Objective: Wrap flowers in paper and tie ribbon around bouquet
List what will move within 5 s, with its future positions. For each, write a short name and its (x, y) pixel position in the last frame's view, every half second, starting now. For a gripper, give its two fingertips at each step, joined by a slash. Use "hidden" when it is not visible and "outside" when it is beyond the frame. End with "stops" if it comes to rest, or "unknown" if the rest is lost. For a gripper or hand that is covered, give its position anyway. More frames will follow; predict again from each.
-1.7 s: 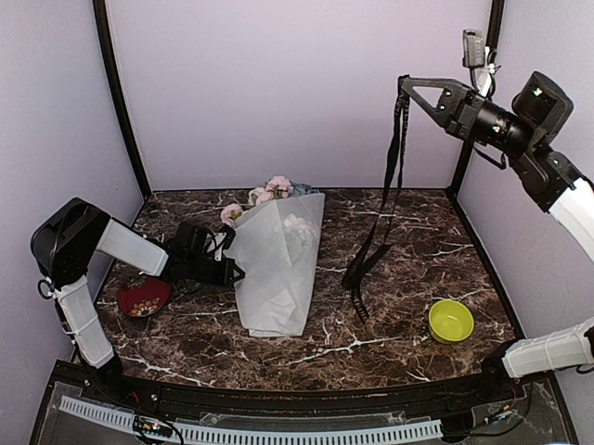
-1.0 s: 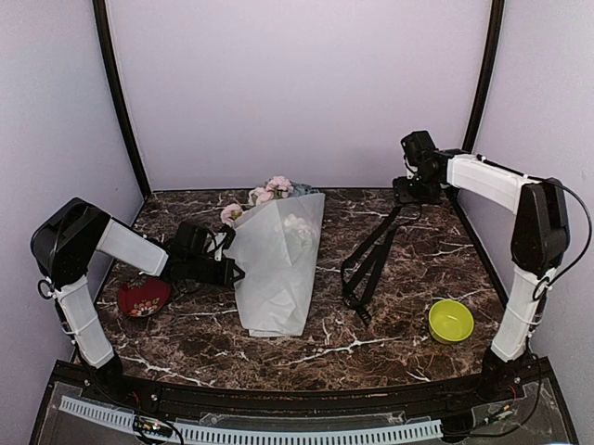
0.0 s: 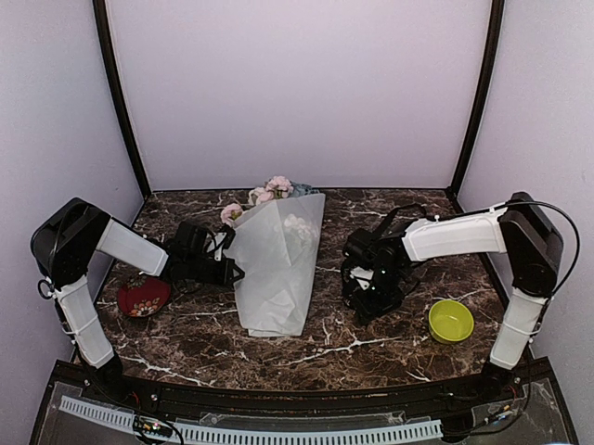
black printed ribbon: (374, 260) (388, 240) (403, 221) (380, 244) (356, 268) (333, 291) stops
robot's left gripper: (241, 275)/(242, 275) (241, 275)/(242, 275) (241, 275)/(242, 275) (241, 275)/(241, 275) (241, 275)/(241, 275) (241, 275)/(241, 275) (241, 274)/(242, 274) (242, 274)/(243, 274) (241, 273)/(244, 273) (237, 257)/(249, 263) (275, 336)/(279, 353)
robot's right gripper: (361, 323)/(376, 316) (347, 313)/(347, 313) (447, 112)/(447, 112) (281, 226)/(281, 226) (275, 336)/(285, 313) (308, 277)/(333, 280) (284, 271)/(304, 279) (286, 280)/(295, 285) (289, 280)/(289, 280) stops

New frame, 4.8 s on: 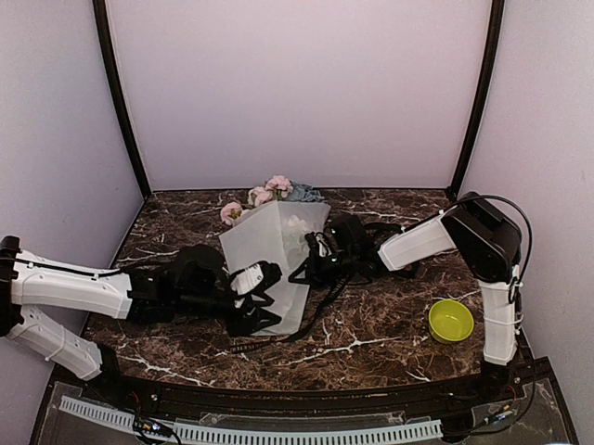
black printed ribbon: (332, 292) (332, 292) (332, 292) (330, 295) (331, 285) (330, 275) (320, 272) (310, 270) (315, 271) (327, 273) (334, 274)
flower bouquet in white paper: (276, 252) (276, 252) (276, 251) (277, 248) (281, 249) (283, 249) (284, 250) (285, 251) (287, 252) stops
robot's left gripper: (273, 304)/(280, 321) (274, 341)/(276, 351) (273, 344)/(273, 345) (259, 352)/(260, 353) (226, 322)/(226, 322) (198, 266)/(198, 265) (159, 204)/(159, 204) (178, 164)/(178, 164) (292, 248)/(293, 248) (285, 265)/(285, 265) (285, 269)/(285, 269)
robot's right gripper: (290, 281)/(290, 281) (292, 281)/(292, 281) (291, 278)/(291, 278) (295, 268)/(295, 268) (302, 268)/(302, 268) (305, 271)/(305, 271) (306, 273)/(306, 273) (306, 273)/(306, 273) (307, 276)/(307, 276) (318, 269)/(327, 272) (350, 227)/(362, 228)

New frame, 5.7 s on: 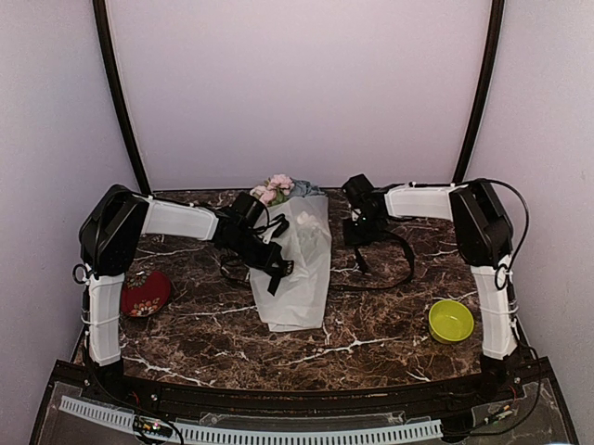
black printed ribbon: (334, 274) (300, 247) (293, 259) (290, 270) (285, 264) (281, 259) (282, 262) (285, 265) stops
robot's left gripper: (284, 270)/(285, 270) (284, 270)/(284, 270) (283, 270)/(283, 270) (282, 269)/(282, 269) (266, 250)/(267, 250) (245, 221)/(246, 221) (266, 209)/(266, 209) (271, 226)/(271, 227) (272, 236)/(272, 236) stops
robot's right gripper: (355, 242)/(355, 242) (301, 163)/(301, 163) (253, 158)/(253, 158) (272, 230)/(272, 230) (289, 232)/(289, 232) (282, 224)/(282, 224) (269, 229)/(269, 229) (271, 234)/(274, 235) (278, 223)/(287, 227) (281, 223)/(292, 228) (269, 238)/(279, 240)

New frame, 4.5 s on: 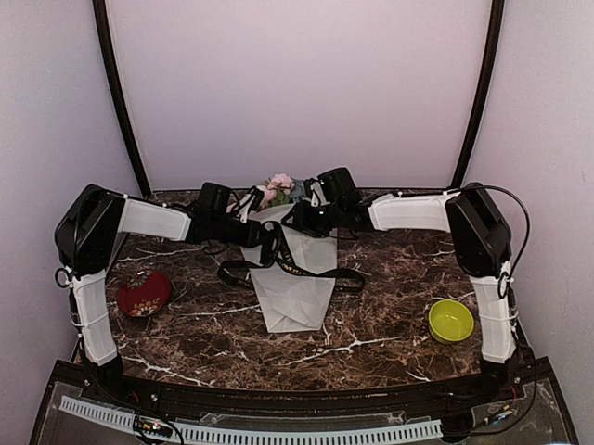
robot's left gripper: (271, 238)/(272, 238) (270, 239)/(271, 239) (269, 239)/(271, 239) (270, 239)/(270, 239) (270, 239)/(270, 240) (269, 239)/(271, 239) (267, 228)/(272, 230) (269, 231)/(269, 231) (270, 232)/(270, 232) (268, 231)/(272, 234) (266, 218)/(271, 222)
robot's right gripper: (282, 223)/(292, 227) (269, 237)/(280, 240) (281, 243)/(281, 243) (290, 246)/(290, 246) (276, 240)/(287, 243) (280, 246)/(280, 246) (285, 253)/(285, 253) (278, 249)/(285, 251) (271, 236)/(276, 238) (276, 245)/(276, 245) (277, 247)/(277, 247)

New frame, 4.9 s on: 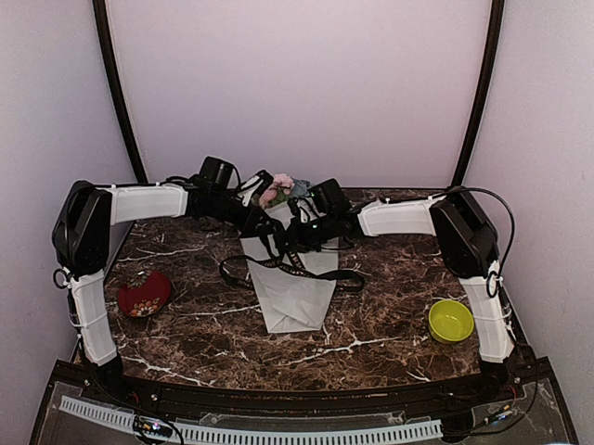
black printed ribbon: (286, 264) (286, 264) (286, 264) (286, 264) (284, 258) (274, 253) (272, 258) stops
robot's left gripper: (267, 220)/(273, 225) (264, 213)/(269, 218) (267, 220)/(272, 225) (268, 226)/(268, 226) (255, 206)/(255, 207) (219, 209)/(219, 209) (185, 277)/(195, 274) (256, 241)/(266, 254) (271, 254)/(274, 269) (269, 262)/(269, 262) (272, 245)/(272, 245)
robot's right gripper: (277, 247)/(277, 247) (278, 248)/(278, 248) (278, 249)/(278, 249) (279, 249)/(279, 249) (288, 257)/(288, 257) (288, 257)/(288, 257) (288, 256)/(288, 256) (287, 256)/(287, 256) (287, 256)/(287, 256) (288, 257)/(288, 257) (282, 256)/(282, 256)

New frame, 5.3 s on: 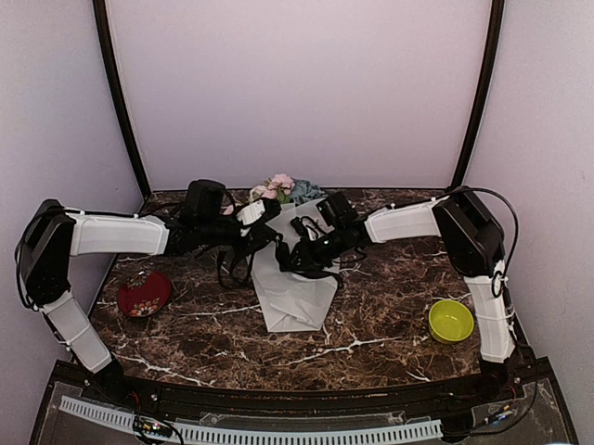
robot's left gripper: (275, 235)/(275, 235) (272, 222)/(272, 222) (269, 244)/(269, 245) (268, 250)/(268, 250) (269, 248)/(269, 249) (274, 234)/(274, 235) (271, 219)/(272, 220) stops
robot's right gripper: (285, 268)/(290, 269) (287, 276)/(289, 277) (287, 282)/(289, 282) (298, 258)/(302, 258) (296, 257)/(299, 257) (280, 280)/(280, 280) (288, 288)/(289, 288) (304, 262)/(308, 263) (292, 244)/(299, 246) (276, 255)/(279, 257) (261, 276)/(263, 277)

